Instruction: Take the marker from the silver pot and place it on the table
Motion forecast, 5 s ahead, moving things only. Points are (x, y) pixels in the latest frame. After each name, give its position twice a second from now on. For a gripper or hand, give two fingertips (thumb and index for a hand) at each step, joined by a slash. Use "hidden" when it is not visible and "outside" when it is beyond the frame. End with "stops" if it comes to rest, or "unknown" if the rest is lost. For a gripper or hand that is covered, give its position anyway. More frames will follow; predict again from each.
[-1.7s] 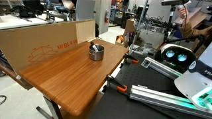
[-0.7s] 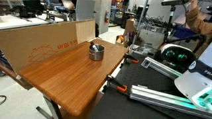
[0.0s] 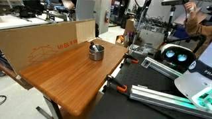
white marker with black cap: (95, 48) (95, 48) (95, 48) (95, 48) (95, 48) (95, 48) (95, 48) (95, 48) (94, 49) (93, 48) (91, 47)
operator's hand: (191, 3)/(186, 5) (188, 10)/(183, 11) (185, 16)/(180, 18) (183, 22)/(177, 24) (182, 23)/(176, 26) (181, 25)/(175, 28) (181, 26)/(174, 30) (180, 27)/(173, 31) (180, 26)/(174, 30) (181, 19)/(175, 22) (187, 11)/(181, 13)
gripper: (119, 22)/(116, 15) (109, 30)/(101, 26) (102, 40)/(91, 39) (100, 41)/(89, 42) (98, 42)/(86, 43) (97, 42)/(86, 43) (96, 42)/(85, 44) (94, 44)/(86, 45) (91, 44)/(89, 45) (91, 44)/(88, 45) (88, 40)/(86, 41)

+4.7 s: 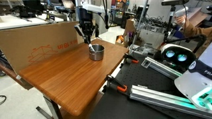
white marker with black cap: (92, 47) (91, 47) (92, 46) (92, 45) (93, 46) (94, 47) (88, 52) (82, 57) (76, 61) (76, 61) (76, 63)
operator's hand: (182, 16)/(176, 19) (190, 8)/(184, 10) (192, 4)/(186, 6) (193, 1)/(187, 4) (190, 4)/(184, 6) (183, 10)/(177, 12) (179, 17)/(174, 20) (176, 24)/(171, 27) (172, 31)/(168, 34) (175, 37)/(171, 40) (176, 37)/(172, 40)
gripper: (89, 43)/(87, 43) (89, 41)/(86, 41) (91, 41)/(89, 41) (94, 38)/(91, 38) (94, 36)/(91, 36) (96, 37)/(94, 37) (91, 41)/(88, 41) (83, 52)/(80, 52) (74, 52)/(70, 52) (72, 54)/(69, 54) (74, 58)/(70, 59)

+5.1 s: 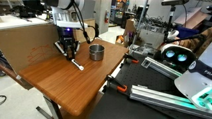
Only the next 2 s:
white marker with black cap: (76, 64) (71, 66) (67, 67) (70, 66) (72, 65)
operator's hand: (176, 37)/(172, 40) (176, 32)/(171, 36) (178, 24)/(171, 27) (180, 13)/(174, 15) (174, 27)/(169, 30)
gripper: (74, 58)/(69, 59) (76, 56)/(63, 59) (73, 53)/(58, 55) (66, 40)/(49, 40) (73, 31)/(55, 28)

